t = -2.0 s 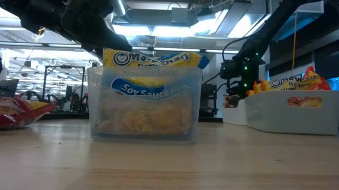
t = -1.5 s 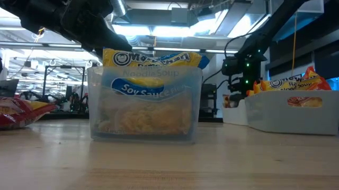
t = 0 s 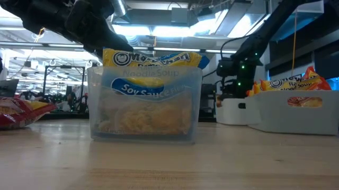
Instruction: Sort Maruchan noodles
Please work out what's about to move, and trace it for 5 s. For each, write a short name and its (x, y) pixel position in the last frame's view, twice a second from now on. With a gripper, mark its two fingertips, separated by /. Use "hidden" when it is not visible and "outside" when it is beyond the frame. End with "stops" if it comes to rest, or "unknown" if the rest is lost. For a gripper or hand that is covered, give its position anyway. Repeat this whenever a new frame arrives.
white plastic bin: (243, 111) (236, 109) (228, 111) (225, 111) stops
red ramen packet: (229, 103) (220, 100) (212, 101) (209, 102) stops
red and yellow ramen packet: (230, 107) (222, 104) hidden hidden hidden hidden hidden hidden hidden hidden hidden
robot's left gripper: (136, 55)/(133, 50) (141, 52)/(142, 48) (162, 70)/(166, 68) (162, 71)/(166, 70) (168, 67)/(173, 63) (194, 79)/(202, 73) (200, 94)/(209, 90) (200, 94)/(209, 90) (201, 89)/(209, 85) (162, 74)/(167, 70) (144, 79)/(147, 74)
robot's right gripper: (234, 119)/(241, 118) (225, 116)/(232, 115) (218, 114)/(223, 113) (222, 93)/(224, 91) (223, 95)/(224, 94) (224, 103)/(225, 101) (225, 84)/(228, 83) (228, 90)/(231, 88) (219, 88)/(221, 87) (205, 87)/(205, 86) (204, 100)/(202, 99)

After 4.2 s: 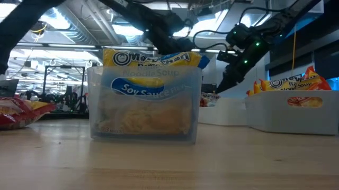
red ramen packet: (209, 102) (209, 102) (210, 102) (212, 102) (217, 97) (216, 84) (200, 73) (193, 67) (193, 67) (190, 71) (187, 76)
robot's left gripper: (190, 78)/(196, 75) (150, 75)/(154, 71) (145, 79)/(148, 73) (148, 74)/(151, 69) (149, 74)/(151, 68) (151, 70)/(153, 65) (165, 45)/(165, 41) (177, 34)/(174, 35) (193, 46)/(189, 52) (193, 48)/(190, 54) (192, 50)/(192, 51)
robot's right gripper: (214, 91)/(216, 89) (203, 94)/(202, 93) (208, 104)/(205, 102) (210, 104)/(210, 104) (210, 92)/(210, 92) (205, 61)/(205, 61) (188, 48)/(188, 48) (176, 44)/(176, 44) (175, 40)/(175, 40) stops

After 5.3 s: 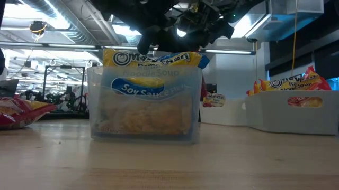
red ramen packet: (186, 79) (186, 88) (185, 98) (185, 98) (185, 98) (185, 95) (184, 92) (183, 82) (187, 79) (204, 72) (220, 84)
robot's left gripper: (191, 53)/(191, 53) (190, 50)/(190, 50) (186, 51)/(186, 51) (186, 51)/(186, 51) (186, 51)/(186, 51) (185, 52)/(185, 52) (185, 51)/(185, 51) (186, 50)/(186, 50) (184, 51)/(185, 51) (148, 57)/(148, 57) (137, 67)/(137, 66)
robot's right gripper: (176, 40)/(175, 41) (184, 35)/(183, 41) (209, 67)/(205, 76) (196, 79)/(193, 85) (198, 86)/(196, 91) (198, 87)/(195, 94) (188, 70)/(183, 79) (176, 68)/(176, 71) (178, 72)/(178, 73) (198, 66)/(198, 65) (221, 81)/(218, 80)

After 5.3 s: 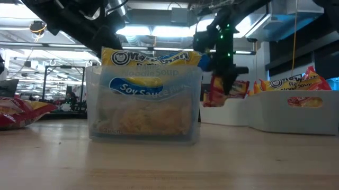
white plastic bin: (226, 111) (225, 111) (224, 111) (223, 111) (216, 110) (212, 107) (213, 111) stops
red ramen packet: (229, 90) (224, 94) (220, 98) (216, 102) (212, 101) (209, 99) (210, 103) stops
robot's left gripper: (137, 66)/(137, 65) (139, 63)/(139, 62) (140, 61)/(140, 59) (141, 60)/(141, 59) (141, 57)/(139, 55) (141, 57)/(139, 55) (141, 57)/(139, 55) (141, 58)/(140, 56) (141, 61)/(141, 58) (84, 70)/(83, 63) outside
robot's right gripper: (225, 92)/(222, 91) (231, 106)/(228, 105) (219, 106)/(218, 106) (210, 106)/(207, 105) (210, 106)/(205, 102) (208, 99)/(205, 94) (213, 101)/(209, 97) (211, 80)/(210, 80) (175, 58)/(171, 65) (148, 27)/(140, 36) (133, 7)/(125, 25)

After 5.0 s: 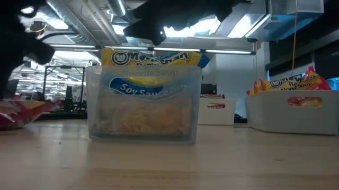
red ramen packet: (12, 113) (14, 114) (16, 115) (14, 115) (9, 115) (4, 117) (14, 120) (28, 123) (39, 126) (37, 128) (34, 127)
blue soy sauce ramen packet: (149, 91) (148, 91) (148, 91) (148, 91) (148, 91) (148, 91) (147, 91) (147, 91) (146, 91) (141, 92) (136, 93)
robot's left gripper: outside outside outside outside/(4, 86) outside outside outside outside outside (25, 106)/outside (30, 107)/outside
robot's right gripper: (133, 7)/(125, 25) (104, 11)/(101, 36) outside/(101, 21) (87, 1)/(94, 22) outside/(88, 14) outside/(96, 9) outside outside/(139, 48) (78, 68)/(122, 116) (44, 84)/(97, 135) (38, 88)/(89, 135)

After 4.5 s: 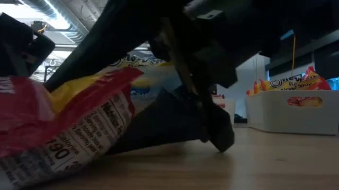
red ramen packet: (37, 128) (34, 127) (29, 123) (23, 118) (26, 120) (33, 128) (33, 130) (29, 119) (23, 80) (29, 40) (45, 29)
clear plastic bin: (141, 104) (139, 104) (136, 104) (132, 105) (130, 105) (129, 106) (128, 106) stops
blue soy sauce ramen packet: (141, 92) (136, 93) (130, 94) (121, 94) (116, 94) (114, 94) (113, 94) stops
robot's left gripper: (25, 106)/outside (30, 107)/outside (14, 110)/outside outside outside outside outside outside outside outside outside
robot's right gripper: (44, 84)/(97, 135) (38, 88)/(89, 135) (16, 62)/(73, 114) (16, 69)/(73, 121) outside/(54, 94) (11, 63)/(65, 115) outside/(42, 131) outside/(2, 93) outside outside outside

